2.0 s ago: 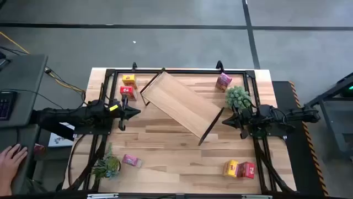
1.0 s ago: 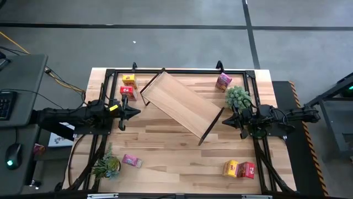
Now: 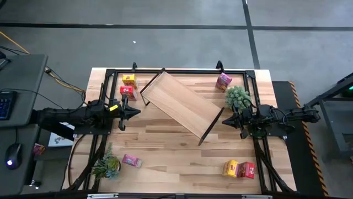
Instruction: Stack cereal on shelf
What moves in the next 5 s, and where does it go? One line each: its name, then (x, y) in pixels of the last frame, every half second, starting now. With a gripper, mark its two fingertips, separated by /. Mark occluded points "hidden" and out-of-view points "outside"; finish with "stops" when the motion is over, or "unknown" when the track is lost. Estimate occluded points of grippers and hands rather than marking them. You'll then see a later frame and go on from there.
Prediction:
robot's left gripper: (141, 112)/(141, 112) (141, 112)/(141, 112) (141, 112)/(141, 112) (141, 112)/(141, 112) (141, 112)/(141, 112) (141, 112)/(141, 112) (141, 111)/(141, 111) (135, 87)/(138, 93) (129, 81)/(132, 90) (129, 81)/(129, 90) (131, 84)/(130, 93)

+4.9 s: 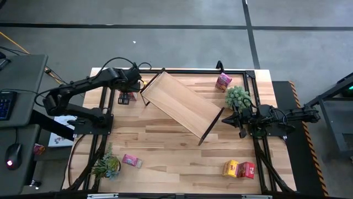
robot's left gripper: (130, 85)/(129, 94) (128, 85)/(128, 94) (129, 88)/(128, 96) (128, 91)/(128, 95) (123, 78)/(124, 83) (147, 64)/(148, 70) (165, 78)/(163, 83) (167, 75)/(166, 80) (170, 76)/(167, 83) (168, 75)/(166, 79) (169, 80)/(167, 84)

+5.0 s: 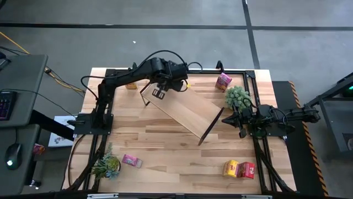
red cereal box: hidden (174, 85) (173, 82) (173, 82) (173, 82) (173, 82) (172, 79) (170, 78) (169, 78) (166, 80) (166, 78)
robot's left gripper: (169, 80)/(167, 84) (170, 84)/(169, 88) (169, 81)/(168, 86) (169, 81)/(168, 86) (169, 81)/(168, 86) (170, 81)/(168, 86) (168, 77)/(166, 82) (166, 77)/(165, 81) (167, 78)/(166, 84) (167, 76)/(166, 84) (166, 70)/(164, 78)

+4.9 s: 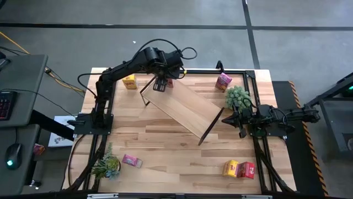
robot's left gripper: (166, 71)/(165, 79) (164, 69)/(163, 77) (163, 63)/(163, 71) (161, 78)/(161, 78) (159, 83)/(159, 83) (160, 79)/(160, 79) (154, 76)/(154, 76) (141, 81)/(141, 81) (140, 84)/(140, 84) (141, 88)/(141, 88) (142, 88)/(142, 88)
robot's right gripper: (222, 121)/(222, 121) (222, 121)/(222, 121) (222, 121)/(222, 121) (222, 121)/(222, 121) (222, 121)/(222, 121) (222, 121)/(222, 121) (222, 121)/(222, 121) (222, 121)/(222, 121) (222, 121)/(222, 121) (235, 106)/(235, 106) (228, 97)/(229, 93)

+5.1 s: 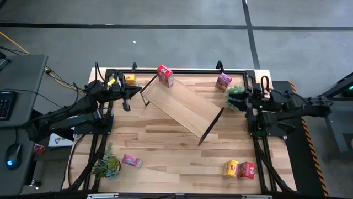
robot's right gripper: (228, 101)/(228, 96) (235, 125)/(244, 125) (250, 153)/(261, 152) (246, 175)/(257, 173) (246, 169)/(257, 168) (244, 167)/(255, 166) (245, 165)/(256, 164) (242, 167)/(253, 165) (243, 168)/(256, 166) stops

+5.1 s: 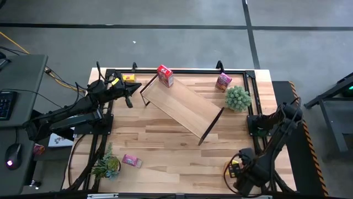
red cereal box: hidden hidden hidden hidden hidden hidden (233, 161) (217, 144) (200, 125) (183, 107) (171, 93)
yellow cereal box: (231, 169) (231, 169) (231, 169) (227, 168) (227, 168) (227, 168) (224, 168) (221, 166) (222, 160) (223, 154) (223, 150)
robot's right gripper: (241, 170)/(255, 169) (245, 169)/(260, 168) (244, 171)/(259, 170) (239, 170)/(252, 168) (240, 169)/(253, 168) (244, 169)/(252, 168) (238, 162)/(244, 160) (216, 142)/(221, 138) (193, 113)/(197, 109) (182, 95)/(186, 91) (174, 96)/(177, 91)

